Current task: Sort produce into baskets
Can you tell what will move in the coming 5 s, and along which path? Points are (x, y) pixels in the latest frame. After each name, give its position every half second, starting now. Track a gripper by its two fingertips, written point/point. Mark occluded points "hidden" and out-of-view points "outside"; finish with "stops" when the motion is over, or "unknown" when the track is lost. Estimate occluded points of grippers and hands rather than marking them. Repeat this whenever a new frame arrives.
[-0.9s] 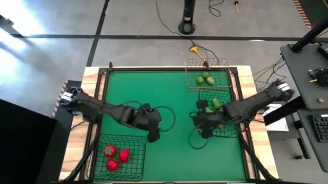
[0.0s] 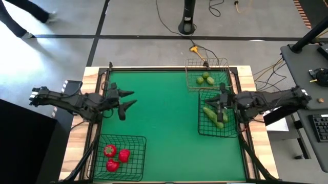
robot's left gripper: (135, 93)/(137, 100) (129, 95)/(130, 102) (129, 103)/(128, 111) (130, 104)/(129, 112) (130, 105)/(130, 112) stops

